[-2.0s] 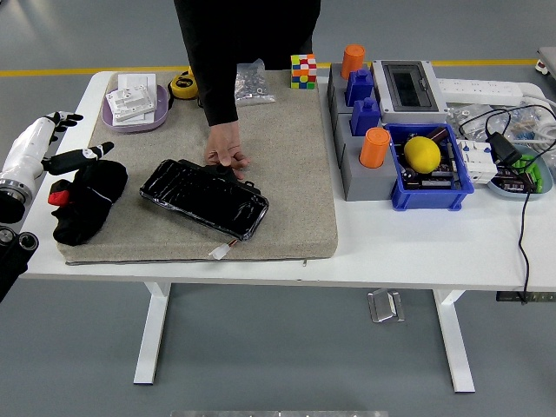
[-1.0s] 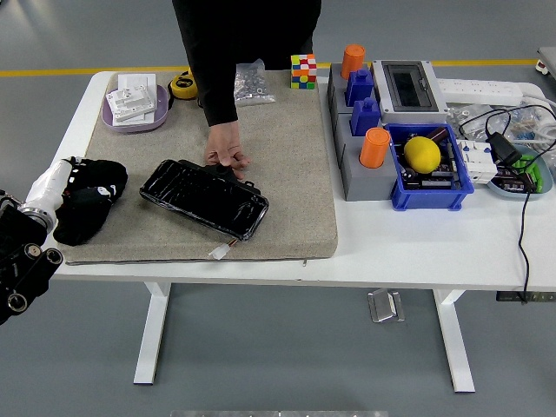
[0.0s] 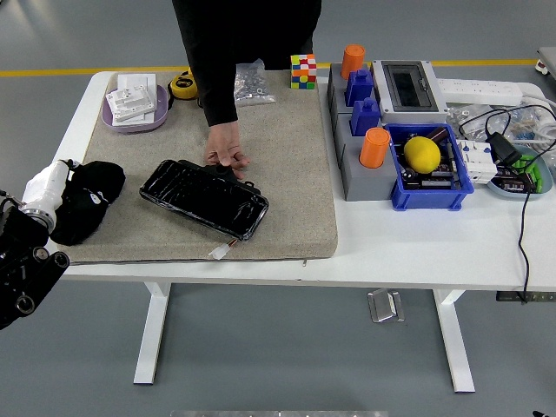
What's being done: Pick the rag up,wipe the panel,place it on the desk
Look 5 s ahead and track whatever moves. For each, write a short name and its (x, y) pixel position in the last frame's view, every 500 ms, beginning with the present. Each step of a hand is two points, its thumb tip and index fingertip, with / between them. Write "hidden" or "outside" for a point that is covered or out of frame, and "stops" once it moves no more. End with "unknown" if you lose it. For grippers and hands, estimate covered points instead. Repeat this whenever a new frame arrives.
black rag with red tag: (87, 202) (86, 197) (97, 185) (124, 168) (135, 175) (160, 188) (189, 197) (215, 211) (232, 220) (225, 216) (200, 205)
left robot hand: (107, 202)/(89, 170) (104, 195)/(89, 164) (115, 182)/(96, 150) (140, 166)/(119, 132) (151, 174)/(135, 137) (175, 187)/(162, 150) (202, 198)/(191, 161) (230, 214)/(223, 174) (247, 223)/(243, 183) (240, 218)/(235, 178) (214, 206)/(203, 170)

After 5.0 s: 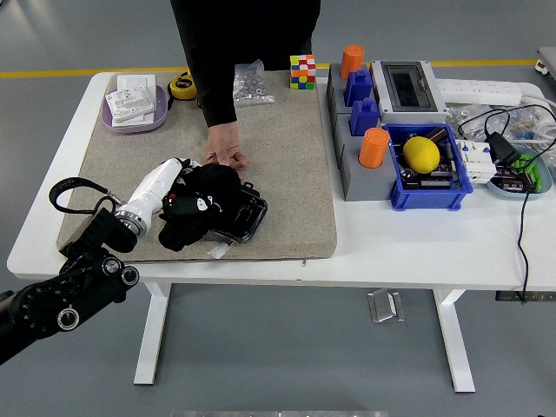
black rag with red tag: (200, 205) (174, 197) (148, 188) (141, 185) (167, 193) (201, 208) (230, 226) (240, 232) (236, 229) (213, 219) (195, 207)
left robot hand: (214, 206)/(203, 170) (188, 196)/(173, 162) (164, 185)/(148, 152) (157, 182)/(141, 149) (182, 191)/(169, 156) (217, 208)/(208, 172) (248, 228)/(243, 189) (257, 235)/(253, 194) (253, 231)/(248, 191) (229, 220)/(220, 181) (210, 207)/(199, 170)

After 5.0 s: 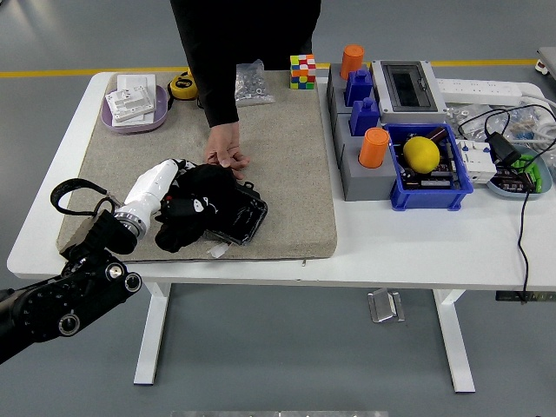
black rag with red tag: (195, 207) (169, 195) (158, 189) (168, 191) (199, 206) (221, 216) (230, 221) (215, 214) (187, 200) (152, 187) (114, 182)
left robot hand: (210, 207)/(199, 170) (185, 194)/(171, 158) (174, 187)/(159, 152) (184, 190)/(170, 154) (215, 207)/(205, 169) (237, 219)/(232, 177) (248, 224)/(242, 182) (231, 215)/(223, 175) (204, 200)/(192, 163) (169, 187)/(154, 151) (132, 181)/(114, 148)

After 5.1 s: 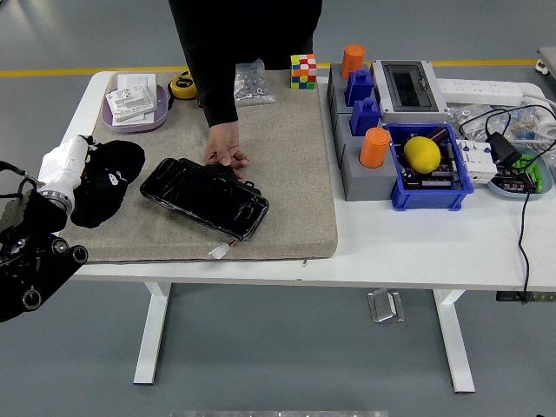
black rag with red tag: (106, 182) (97, 183) (94, 190) (96, 199) stops
left robot hand: (125, 181)/(106, 148) (115, 182)/(96, 149) (112, 187)/(92, 155) (113, 196)/(92, 166) (116, 186)/(94, 157) (113, 164)/(88, 141) (117, 125)/(89, 108) (108, 91)/(85, 80) (82, 72)/(74, 68) (51, 62)/(63, 66) (38, 61)/(55, 66)

